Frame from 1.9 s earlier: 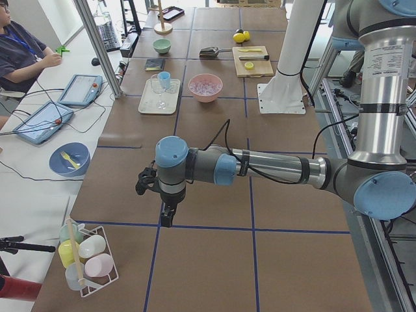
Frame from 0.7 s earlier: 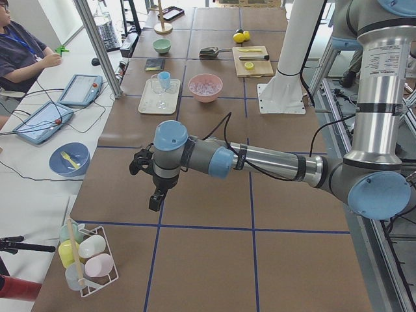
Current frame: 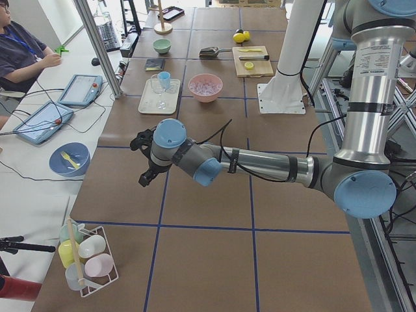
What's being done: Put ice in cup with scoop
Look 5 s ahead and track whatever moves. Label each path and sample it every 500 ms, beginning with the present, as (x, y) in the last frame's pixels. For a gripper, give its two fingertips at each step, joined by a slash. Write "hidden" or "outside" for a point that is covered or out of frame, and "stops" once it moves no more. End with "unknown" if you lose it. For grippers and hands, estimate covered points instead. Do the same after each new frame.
robot's left gripper: (147, 183)/(163, 168) (158, 153)/(177, 146) (175, 130)/(193, 127) (188, 115)/(205, 114) (200, 111)/(215, 111) (204, 104)/(219, 103) stops
robot's right gripper: (215, 4)/outside (211, 10)/(210, 5) (208, 19)/(207, 14) (207, 24)/(207, 19) (210, 25)/(210, 20) (211, 25)/(212, 20) (217, 30)/(217, 24) (224, 39)/(225, 33) (227, 51)/(228, 44) (228, 54)/(228, 48) (229, 54)/(229, 52)

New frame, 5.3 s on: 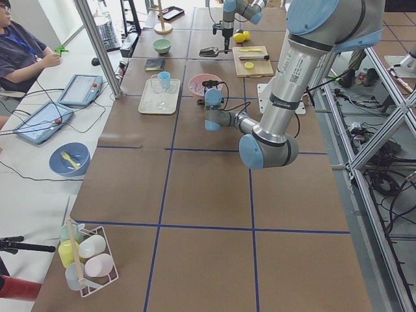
metal scoop: (212, 51) (209, 50) (207, 49) (205, 49) (208, 54) (210, 59) (213, 64) (215, 70) (217, 72) (215, 75) (213, 78)
robot's right gripper: (229, 53)/(229, 51) (229, 50)/(228, 49) (223, 45)/(221, 43) (222, 41)/(219, 39) (227, 38)/(224, 36) (228, 45)/(225, 43) (227, 51)/(224, 49) (230, 54)/(227, 52) (233, 57)/(230, 55) (231, 62)/(228, 60) (227, 68)/(224, 66)

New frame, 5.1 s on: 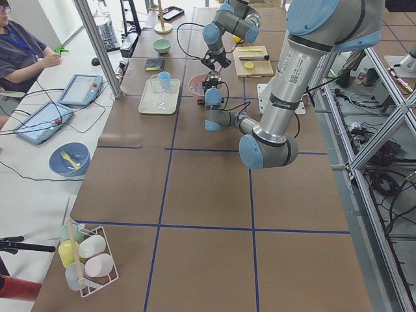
metal scoop: (213, 78) (211, 79) (210, 79) (209, 78) (209, 74) (206, 68) (194, 63) (182, 57) (175, 56) stops
robot's right gripper: (226, 69)/(224, 67) (224, 71)/(221, 69) (224, 70)/(221, 69) (224, 71)/(222, 69) (225, 69)/(222, 67) (224, 65)/(222, 63) (217, 59)/(215, 57) (203, 52)/(202, 50) (194, 53)/(192, 50) (192, 48)/(190, 46) (192, 46)/(191, 44)

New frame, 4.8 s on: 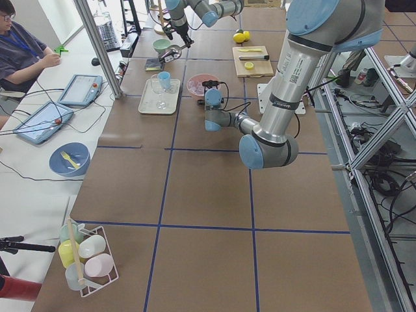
metal scoop: (172, 54) (173, 54) (173, 54) (174, 55) (174, 55) (174, 55) (174, 55) (174, 55) (174, 55) (173, 52) (179, 43)
robot's right gripper: (192, 46)/(191, 44) (191, 46)/(189, 44) (191, 46)/(189, 44) (193, 44)/(191, 42) (194, 42)/(192, 40) (193, 42)/(191, 40) (192, 41)/(190, 39) (192, 41)/(190, 39) (192, 41)/(190, 39) (192, 40)/(190, 38) (198, 37)/(197, 35)

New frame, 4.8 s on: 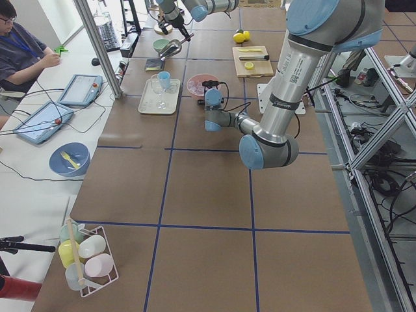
metal scoop: (172, 48) (188, 36) (195, 39) (202, 44) (208, 49) (209, 51) stops
robot's right gripper: (193, 39)/(192, 37) (207, 33)/(206, 31) (218, 33)/(218, 31) (224, 41)/(224, 39) (226, 49)/(226, 48) (227, 52)/(227, 51) (227, 53)/(228, 52) (228, 54)/(228, 52) (227, 54)/(227, 52) (226, 54)/(226, 52) (221, 54)/(223, 48)

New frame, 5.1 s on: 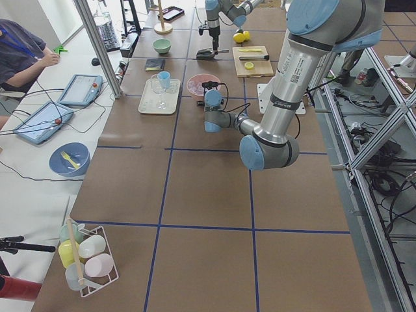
robot's left gripper: (202, 103)/(217, 103) (196, 103)/(211, 102) (180, 112)/(195, 110) (157, 129)/(174, 129) (136, 155)/(154, 145) (135, 192)/(150, 174) (150, 227)/(162, 204) (159, 235)/(169, 211) (161, 225)/(169, 201) (159, 222)/(168, 199) (159, 222)/(168, 198)
robot's right gripper: (220, 54)/(221, 47) (210, 42)/(210, 36) (207, 24)/(205, 18) (214, 10)/(211, 5) (217, 6)/(216, 1) stops

